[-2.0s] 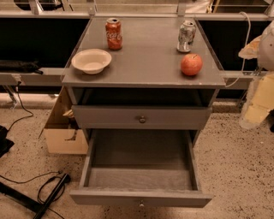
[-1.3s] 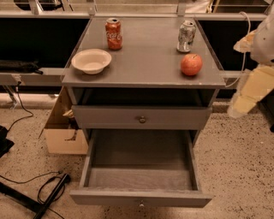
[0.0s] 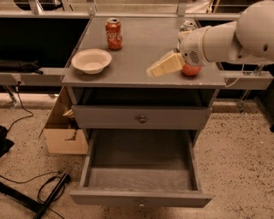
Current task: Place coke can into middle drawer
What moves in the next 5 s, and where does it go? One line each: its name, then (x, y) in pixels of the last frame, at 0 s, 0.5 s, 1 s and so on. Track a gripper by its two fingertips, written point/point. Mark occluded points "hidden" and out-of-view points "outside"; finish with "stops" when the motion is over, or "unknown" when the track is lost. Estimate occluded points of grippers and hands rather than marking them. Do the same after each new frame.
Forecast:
red coke can: (114, 34) (114, 34) (114, 34) (114, 34) (114, 34) (114, 34) (114, 34) (116, 33) (120, 31) (121, 28) (124, 18)
robot gripper: (149, 73)/(179, 35) (147, 68)/(179, 30) (141, 60)/(173, 25) (124, 44)/(156, 17) (112, 36)/(144, 15) (104, 32)/(136, 16) (96, 28)/(127, 17) (106, 25)/(120, 20) (111, 24)/(122, 20) (111, 20)/(122, 16) (114, 9)/(125, 5)

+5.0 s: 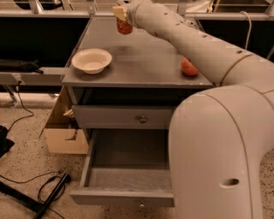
red coke can: (124, 18) (134, 26) (144, 34) (157, 47) (178, 69) (178, 89) (176, 94) (169, 114) (162, 141) (159, 147) (155, 150)
robot gripper: (114, 9)/(125, 5) (123, 20)/(136, 10) (133, 31)/(146, 16) (146, 46)/(161, 27) (168, 69)/(183, 50) (170, 88)/(183, 73) (170, 93)/(182, 78) (163, 117)/(173, 99) (156, 146)/(163, 126) (153, 152)/(159, 133) (150, 155)/(155, 137)

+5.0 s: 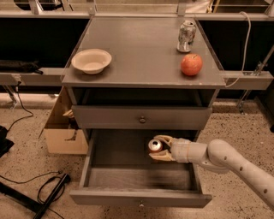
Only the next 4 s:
red coke can: (155, 150) (157, 158) (158, 160) (158, 159) (158, 161) stops
robot gripper: (150, 155)/(155, 137) (152, 162)/(157, 146) (152, 164)/(158, 148) (152, 163)/(158, 147) (152, 165)/(159, 146) (154, 177)/(165, 139) (155, 178)/(164, 139) (159, 188)/(162, 141) (166, 213)/(159, 155)

